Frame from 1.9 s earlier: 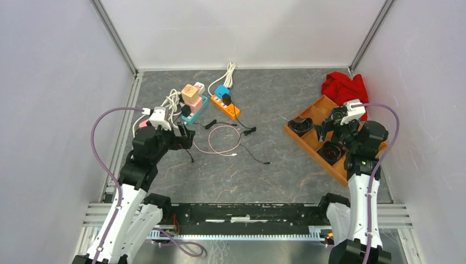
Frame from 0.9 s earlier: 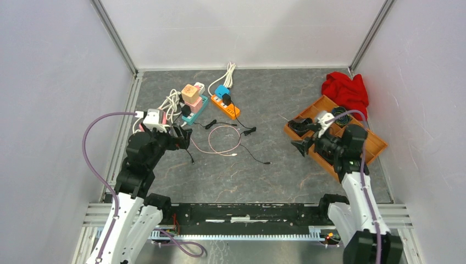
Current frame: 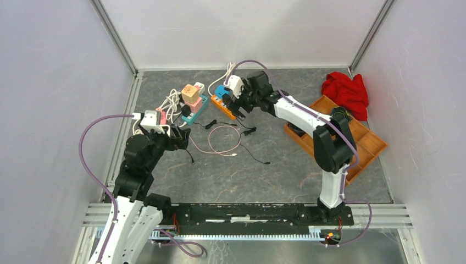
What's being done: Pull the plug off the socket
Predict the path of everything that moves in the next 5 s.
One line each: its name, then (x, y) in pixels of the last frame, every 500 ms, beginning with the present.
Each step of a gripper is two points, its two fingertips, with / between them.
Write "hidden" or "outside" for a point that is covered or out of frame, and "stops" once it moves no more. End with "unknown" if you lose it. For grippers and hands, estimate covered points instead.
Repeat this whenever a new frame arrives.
orange power strip: (226, 107) (226, 107) (226, 107) (226, 107) (225, 107) (236, 101) (246, 98) (261, 103) (272, 107) (269, 90) (259, 69)
blue plug: (222, 91) (222, 91) (222, 92) (221, 93) (221, 93) (232, 85) (242, 81) (255, 85) (264, 90) (263, 74) (253, 53)
black power adapter: (226, 99) (226, 99) (227, 100) (227, 101) (227, 101) (239, 93) (250, 90) (265, 93) (274, 99) (270, 79) (259, 56)
thin pink cable: (220, 141) (220, 141) (220, 141) (220, 141) (220, 141) (221, 140) (221, 140) (225, 138) (228, 138) (226, 134) (228, 128)
robot's right gripper: (234, 113)/(243, 97) (227, 111)/(237, 97) (227, 116)/(237, 103) (228, 117)/(237, 106) (230, 114)/(236, 107) (239, 112)/(245, 106) (254, 109)/(259, 100) (273, 110)/(279, 100) (282, 115)/(288, 104) (273, 94)/(280, 84) (261, 69)/(270, 60)

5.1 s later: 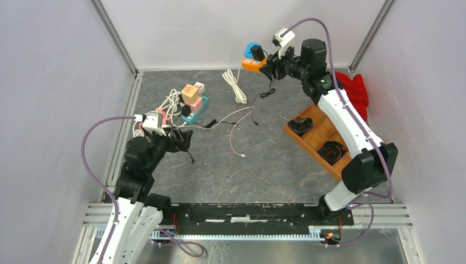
orange power strip: (257, 66) (258, 59) (257, 56) (257, 82) (251, 114) (248, 143) (253, 165) (256, 169) stops
blue plug: (252, 50) (256, 47) (252, 45) (246, 70) (236, 103) (232, 136) (236, 159) (242, 161) stops
black power adapter: (258, 53) (263, 46) (261, 44) (257, 69) (247, 102) (243, 136) (246, 160) (254, 163) stops
robot's left gripper: (171, 128)/(192, 130) (171, 127)/(191, 130) (171, 127)/(191, 130) (171, 127)/(191, 130) (170, 127)/(190, 129) (170, 127)/(190, 129) (170, 127)/(190, 129) (170, 127)/(191, 129) (175, 127)/(195, 130) (204, 139)/(212, 139) (216, 148)/(223, 147)
robot's right gripper: (261, 67)/(270, 59) (262, 57)/(272, 54) (263, 52)/(271, 50) (262, 74)/(268, 67) (257, 111)/(260, 102) (254, 145)/(254, 134) (258, 167)/(257, 156) (265, 173)/(263, 162) (267, 177)/(264, 158) (271, 175)/(266, 155) (270, 174)/(265, 153)

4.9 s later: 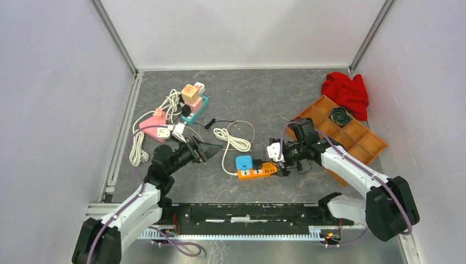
robot's left gripper: (215, 147)/(222, 146) (225, 155)/(234, 155) (230, 158)/(238, 158) (237, 161)/(243, 163) (238, 162)/(244, 164) (236, 160)/(242, 162) (239, 154)/(245, 158) (242, 156)/(247, 160) (244, 158)/(248, 163) (247, 160)/(249, 164) (248, 161)/(250, 164)

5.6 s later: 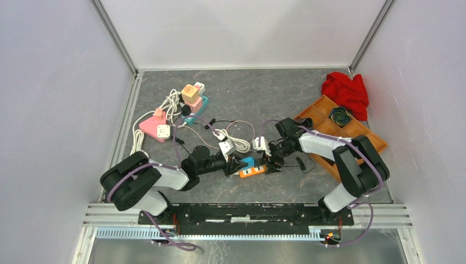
blue plug: (247, 163) (244, 164) (243, 164) (243, 164) (242, 164) (241, 164) (240, 164) (238, 166) (239, 167) (240, 170) (241, 171)
black power adapter: (259, 162) (257, 163) (256, 163) (255, 163) (254, 163) (253, 163) (252, 163) (251, 164) (250, 165) (252, 168) (253, 170)
robot's left gripper: (247, 161)/(248, 164) (245, 161)/(246, 165) (243, 162)/(245, 166) (243, 162)/(245, 166) (242, 163)/(244, 166) (241, 163)/(243, 166) (240, 163)/(242, 166) (237, 165)/(239, 168) (238, 166)/(240, 169) (240, 169)/(241, 172) (240, 171)/(242, 174)

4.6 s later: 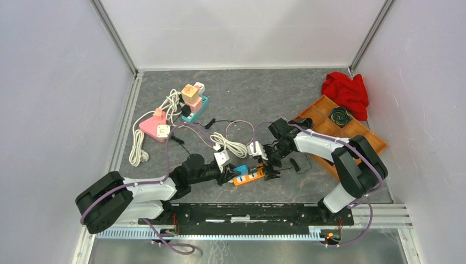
orange power strip: (252, 176) (253, 176) (253, 177) (253, 175) (253, 174) (254, 175) (258, 173) (264, 171) stops
blue plug: (240, 171) (241, 171) (240, 171) (240, 170) (239, 171) (240, 172) (244, 170) (249, 168) stops
black power adapter: (253, 169) (253, 170) (253, 168) (253, 168) (252, 169) (253, 169) (257, 167) (262, 165) stops
robot's left gripper: (240, 170)/(241, 173) (240, 171)/(242, 174) (239, 168)/(242, 174) (233, 164)/(240, 176) (218, 158)/(229, 172) (219, 161)/(230, 174) (228, 169)/(238, 185) (238, 170)/(245, 189) (241, 165)/(249, 183) (245, 168)/(251, 183) (248, 170)/(253, 184)
robot's right gripper: (264, 179)/(259, 162) (265, 175)/(259, 156) (257, 172)/(249, 151) (246, 176)/(238, 157) (243, 177)/(237, 161) (239, 175)/(239, 172) (247, 171)/(246, 168) stops

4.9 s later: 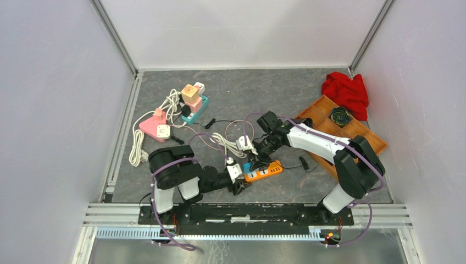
blue plug: (250, 167) (250, 168) (250, 168) (251, 168) (252, 168) (252, 168) (251, 169) (250, 168) (252, 159) (258, 147) (264, 136)
robot's left gripper: (247, 169)/(253, 184) (249, 171)/(254, 185) (250, 170)/(255, 183) (251, 171)/(255, 182) (251, 172)/(255, 182) (251, 171)/(256, 181) (252, 174)/(256, 185) (250, 174)/(254, 184) (250, 174)/(254, 184) (243, 169)/(251, 186) (249, 155)/(259, 172)
robot's right gripper: (250, 169)/(248, 167) (249, 170)/(248, 167) (249, 170)/(248, 168) (250, 171)/(249, 168) (251, 171)/(250, 168) (252, 169)/(250, 167) (252, 174)/(250, 171) (248, 172)/(247, 169) (253, 162)/(252, 159) (259, 152)/(258, 149) (266, 138)/(266, 135)

